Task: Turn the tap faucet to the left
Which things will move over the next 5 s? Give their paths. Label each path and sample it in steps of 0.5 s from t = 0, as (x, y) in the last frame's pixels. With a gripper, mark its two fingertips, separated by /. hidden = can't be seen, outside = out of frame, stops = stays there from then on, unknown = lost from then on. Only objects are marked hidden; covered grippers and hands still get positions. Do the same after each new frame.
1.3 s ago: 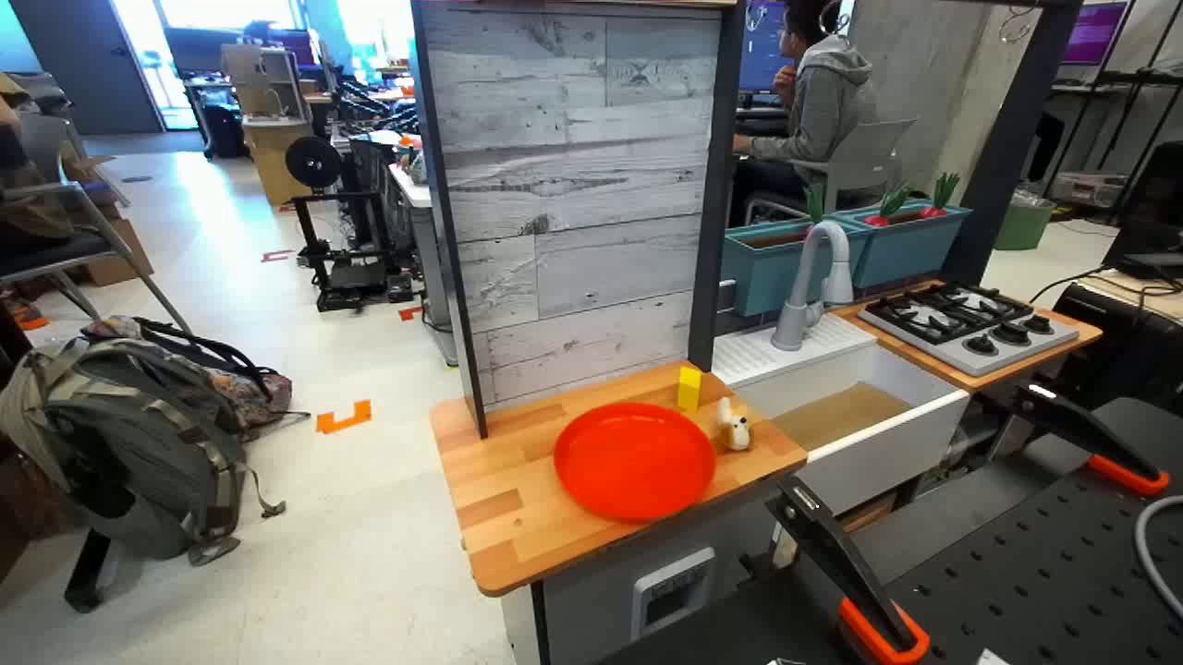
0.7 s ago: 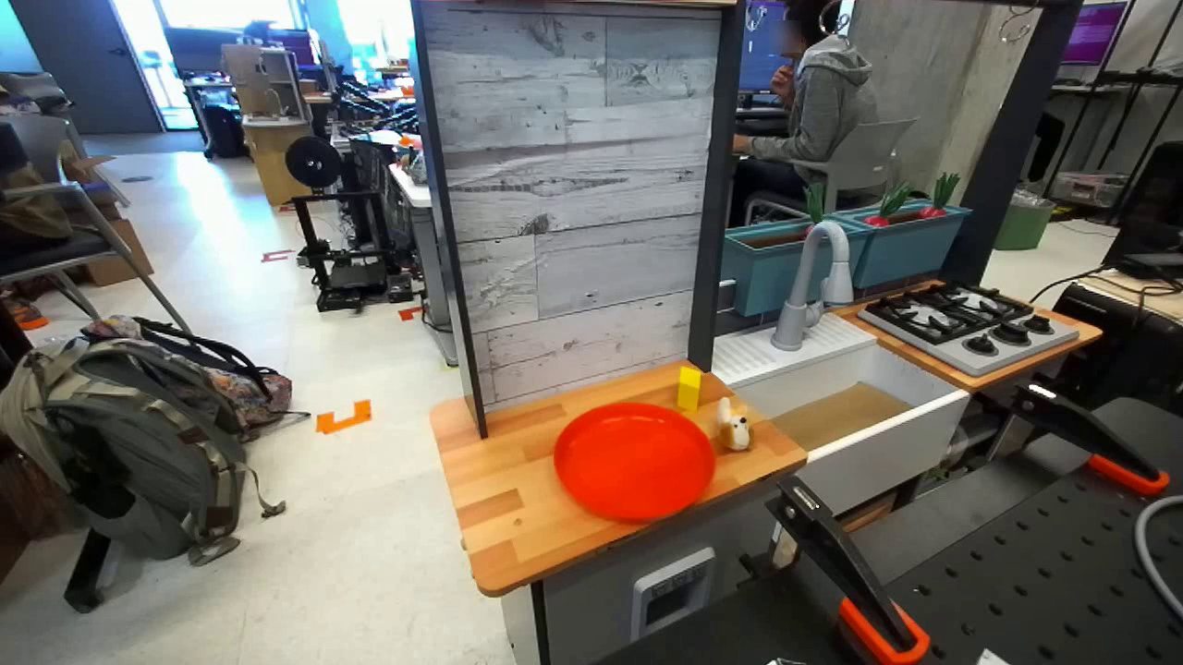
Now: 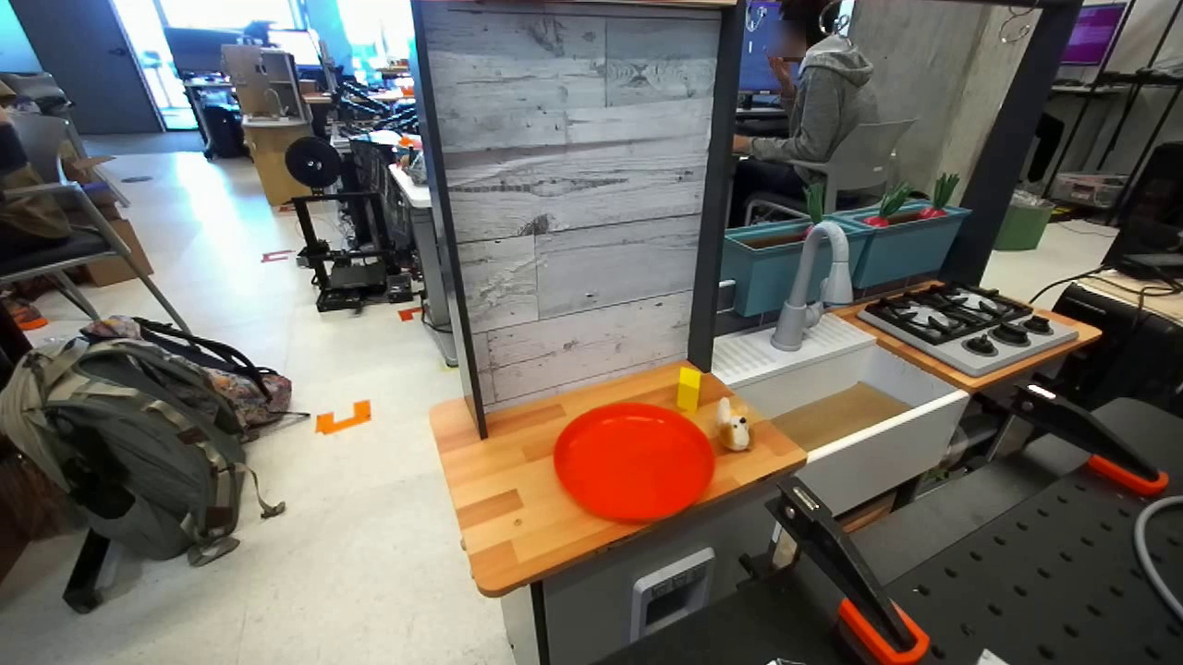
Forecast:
gripper: outside outside (944, 117)/(856, 110) (934, 156)/(851, 151) (942, 159)/(862, 162) (915, 191)/(846, 197) (896, 227)/(833, 231) (857, 249)/(810, 250) (840, 259)/(825, 259) (840, 259)/(826, 259) (829, 260)/(814, 259)

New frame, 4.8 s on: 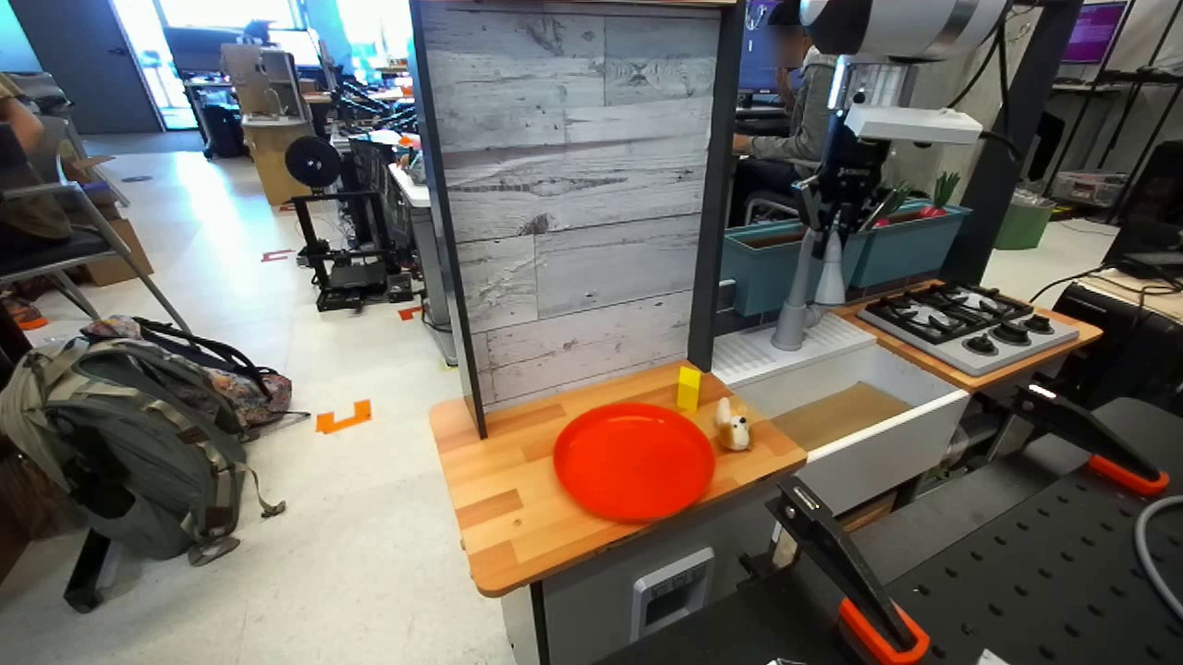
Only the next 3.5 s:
gray toy faucet: (810, 286) (802, 288) (795, 286) stops
gripper: (834, 259)/(820, 259) (818, 259)/(803, 257) (806, 259)/(790, 255) (784, 256)/(770, 250) (771, 268)/(738, 250) (779, 267)/(727, 239) (799, 280)/(743, 253) (854, 294)/(787, 276)

